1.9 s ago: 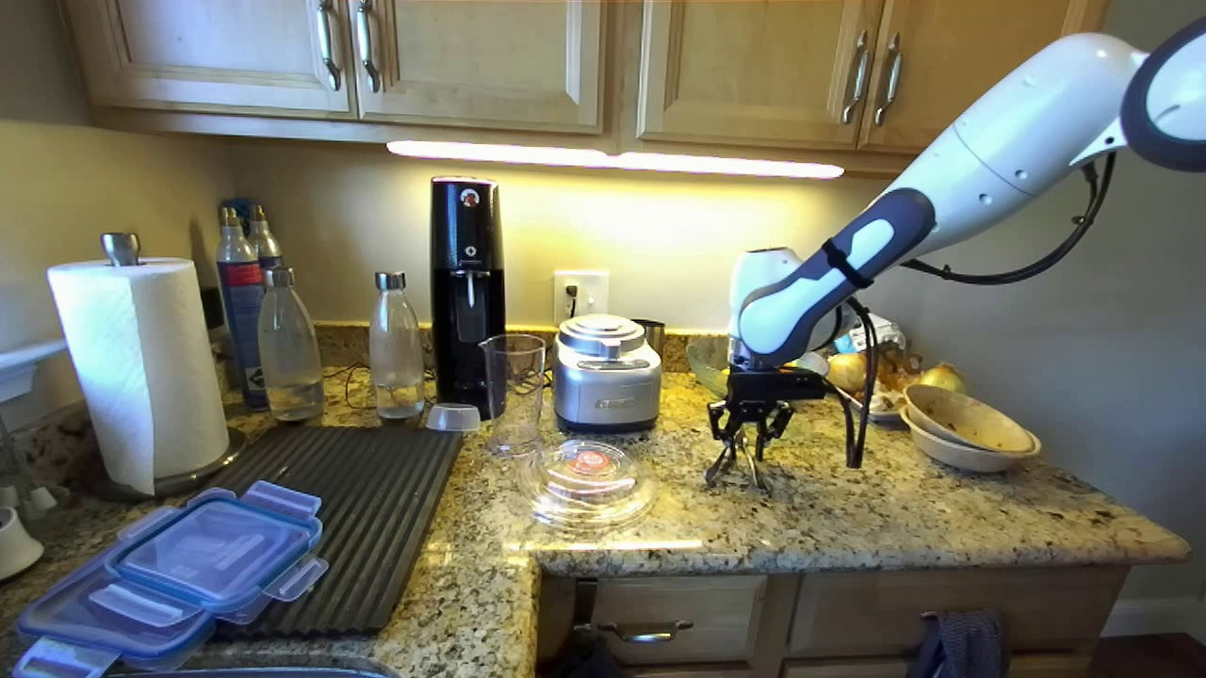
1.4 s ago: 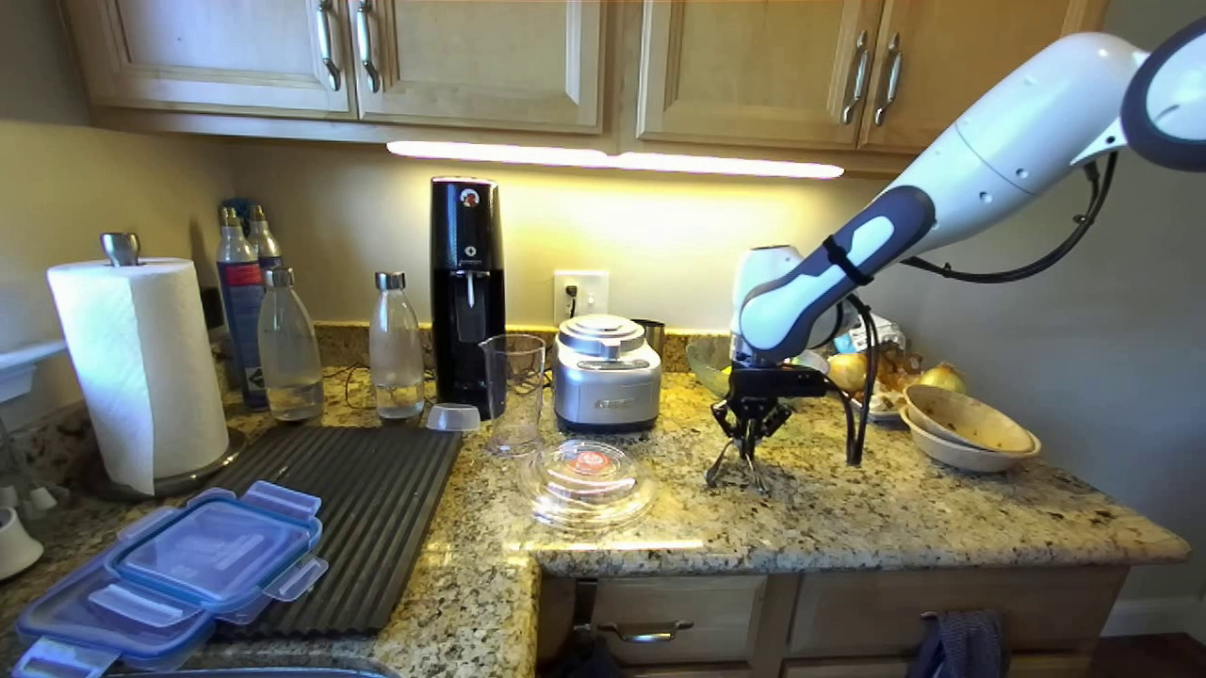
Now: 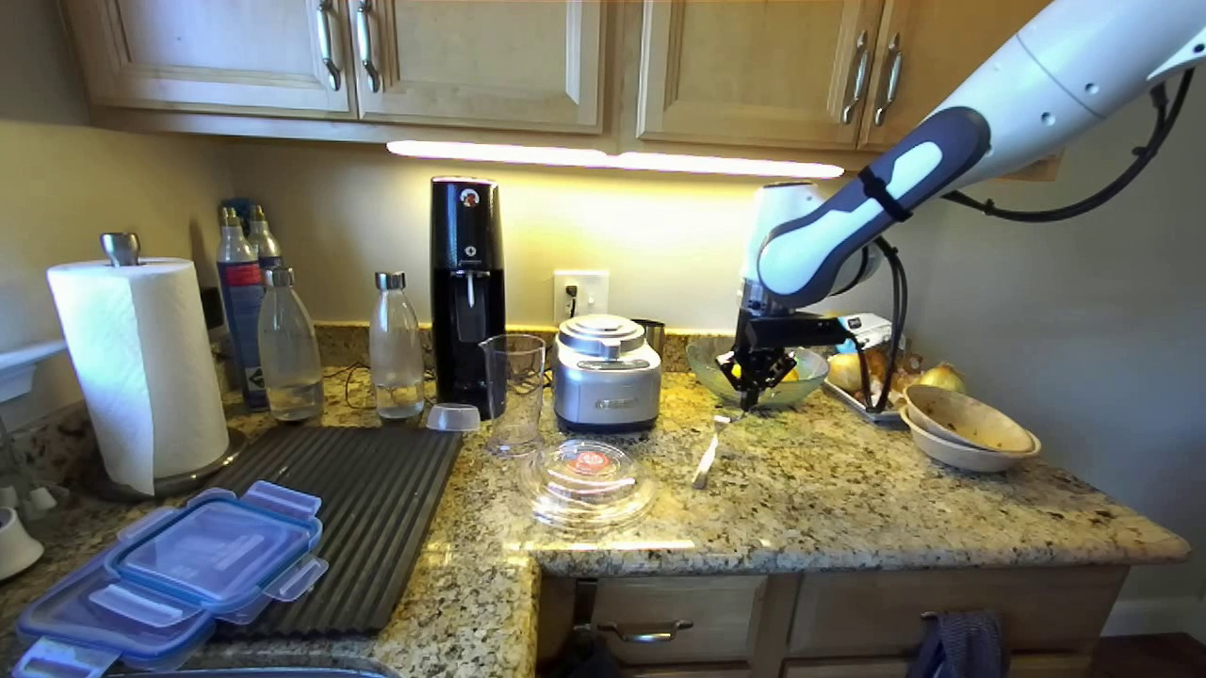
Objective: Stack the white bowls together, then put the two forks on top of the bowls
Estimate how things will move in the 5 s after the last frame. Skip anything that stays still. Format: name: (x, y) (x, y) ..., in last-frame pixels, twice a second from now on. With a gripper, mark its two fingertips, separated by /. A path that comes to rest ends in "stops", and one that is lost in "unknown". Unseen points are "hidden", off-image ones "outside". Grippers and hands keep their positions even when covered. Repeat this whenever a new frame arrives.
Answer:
silver fork: (710, 450) (753, 452) (773, 454) (792, 457) stops
gripper: (751, 409)/(747, 409) (778, 400)/(775, 401) (796, 377)/(792, 378) (812, 373)/(803, 377) (827, 404)/(788, 409) (842, 430)/(786, 425) (839, 443)/(785, 432) (838, 453)/(791, 437) (827, 473)/(795, 455) (809, 465)/(798, 456) (805, 460)/(802, 458)

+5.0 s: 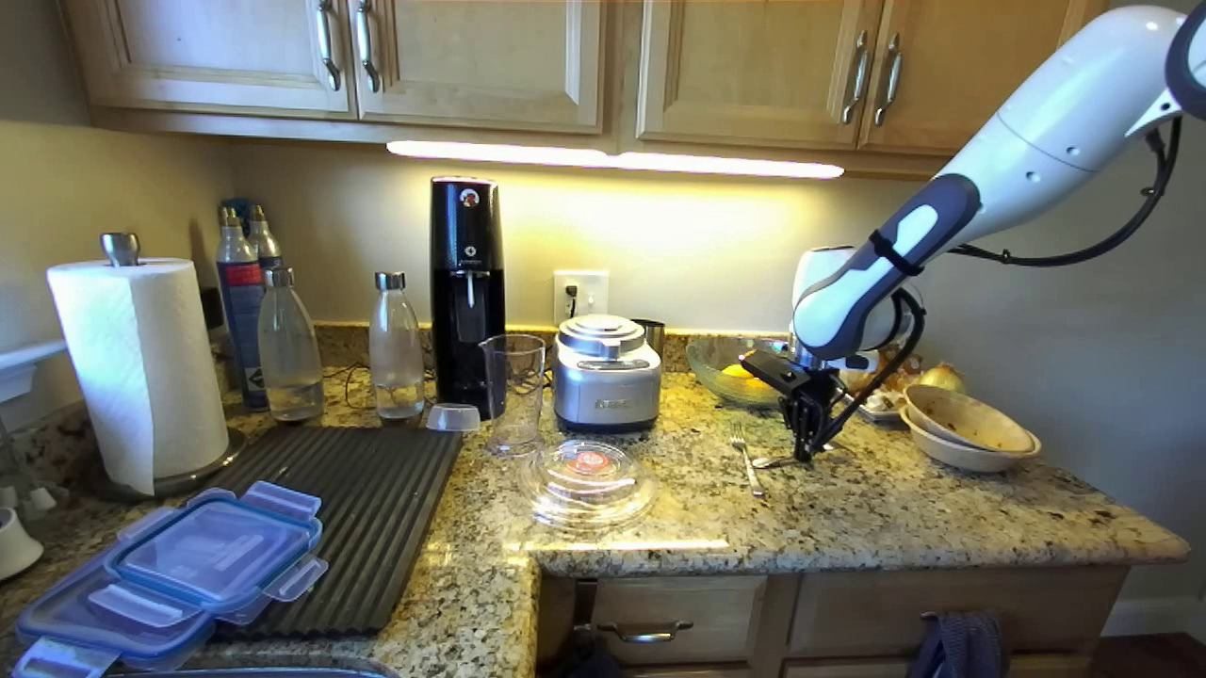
silver fork: (793, 456) (800, 432) (826, 406) (856, 392) (865, 393) (879, 392) (911, 390) (931, 396) (941, 405) (953, 427) (957, 437)
gripper: (805, 460)/(802, 458) (809, 440)/(806, 438) (841, 404)/(838, 402) (877, 395)/(874, 393) (876, 397)/(874, 395) (891, 396)/(888, 394) (925, 395)/(923, 393) (931, 404)/(928, 402) (938, 413)/(935, 411) (950, 420)/(935, 410) (957, 414)/(922, 393)

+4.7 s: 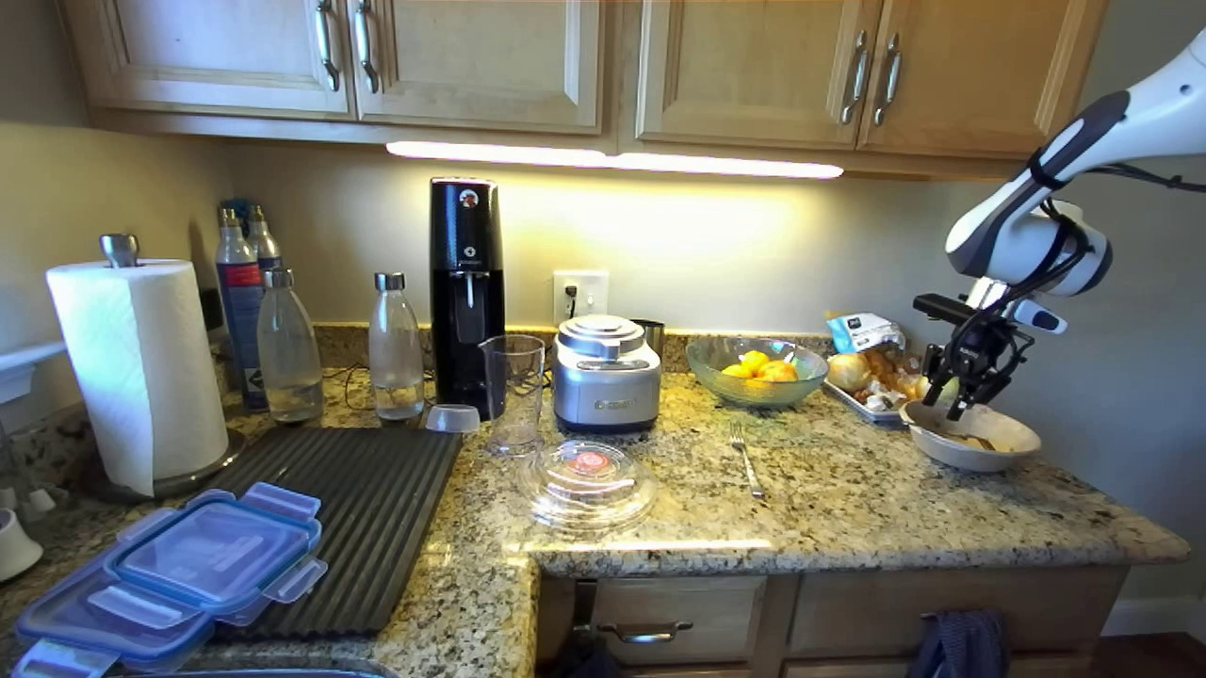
gripper: (954, 420)/(932, 406) (953, 409)/(912, 384) (918, 397)/(867, 375) (871, 393)/(816, 376) (868, 393)/(813, 376) (832, 410)/(778, 397) (799, 417)/(749, 410) (770, 432)/(722, 428) (770, 445)/(723, 442) (777, 456)/(727, 454) (773, 460)/(726, 459)

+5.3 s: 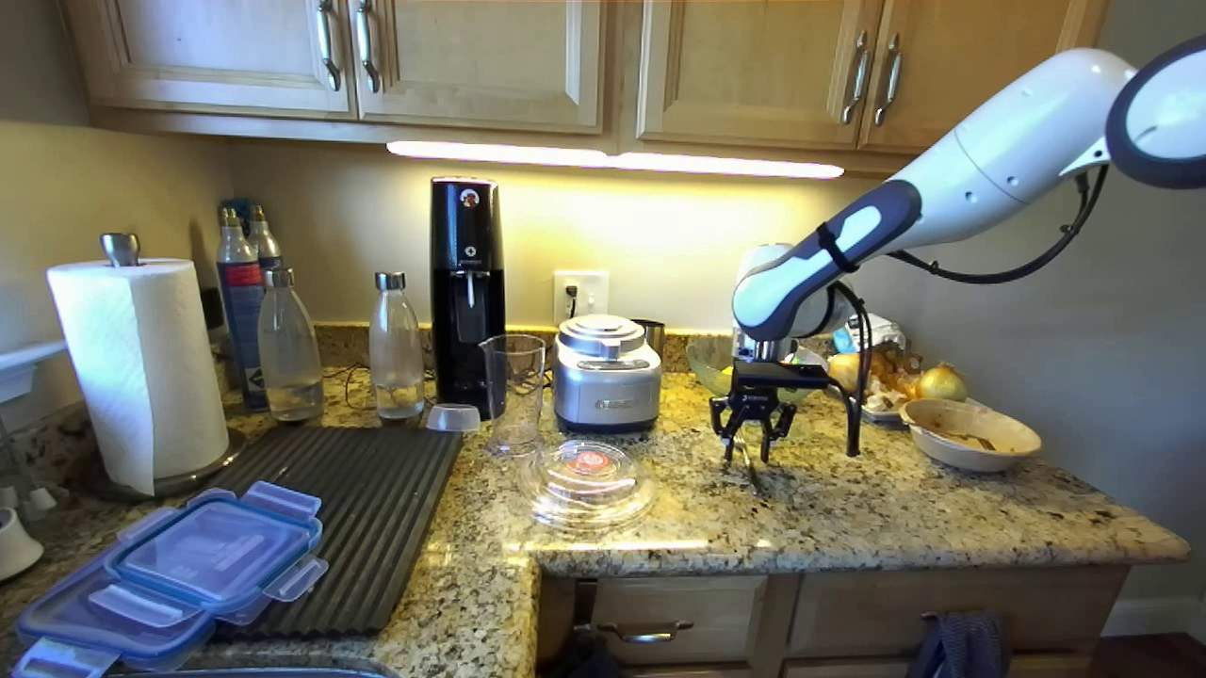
silver fork: (748, 467) (748, 466) (744, 458) (755, 407) (779, 370) (808, 365) (836, 369) (864, 375) (892, 381) (906, 395) (916, 407)
gripper: (763, 460)/(731, 459) (750, 458)/(742, 458) (745, 455)/(741, 455) (754, 405)/(749, 404) (780, 372)/(776, 371) (824, 366)/(820, 364) (835, 371)/(832, 369) (849, 370)/(846, 368) (901, 371)/(899, 369) (909, 399)/(907, 397) (917, 410)/(916, 408)

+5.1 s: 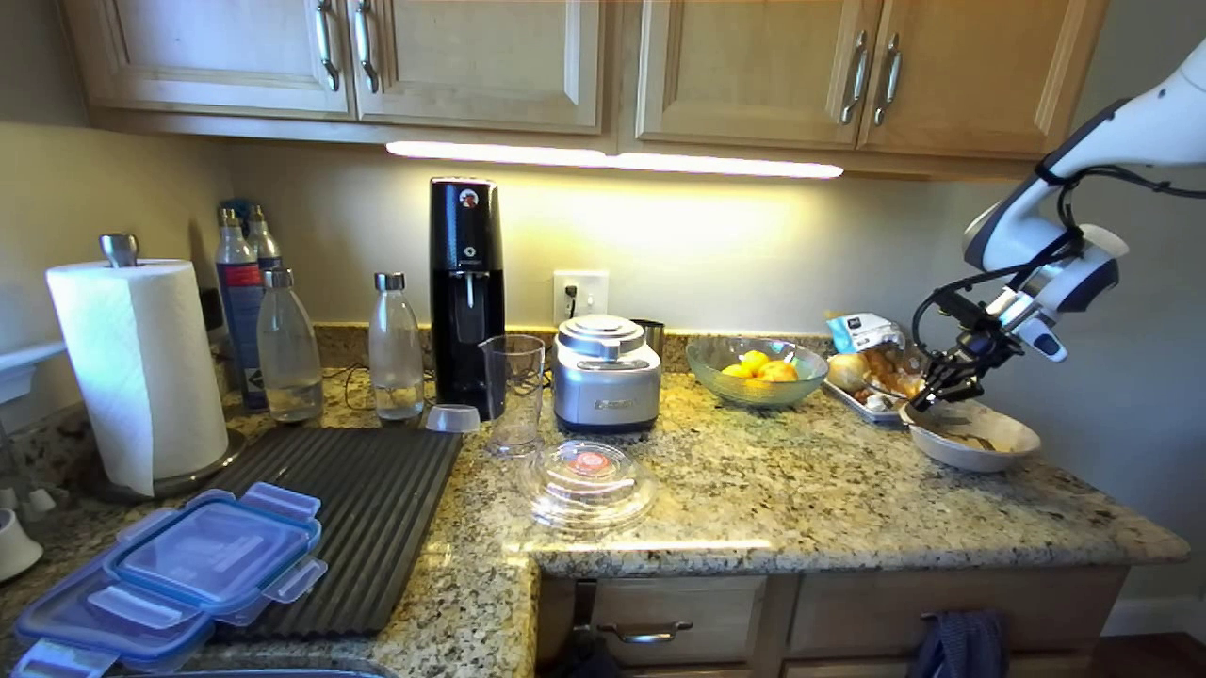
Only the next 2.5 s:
silver fork: (918, 409) (939, 416) (950, 433) stops
gripper: (920, 411)/(918, 409) (940, 418)/(938, 416) (949, 420)/(936, 404) (950, 394)/(921, 364) (947, 360)/(902, 330) (949, 341)/(891, 319)

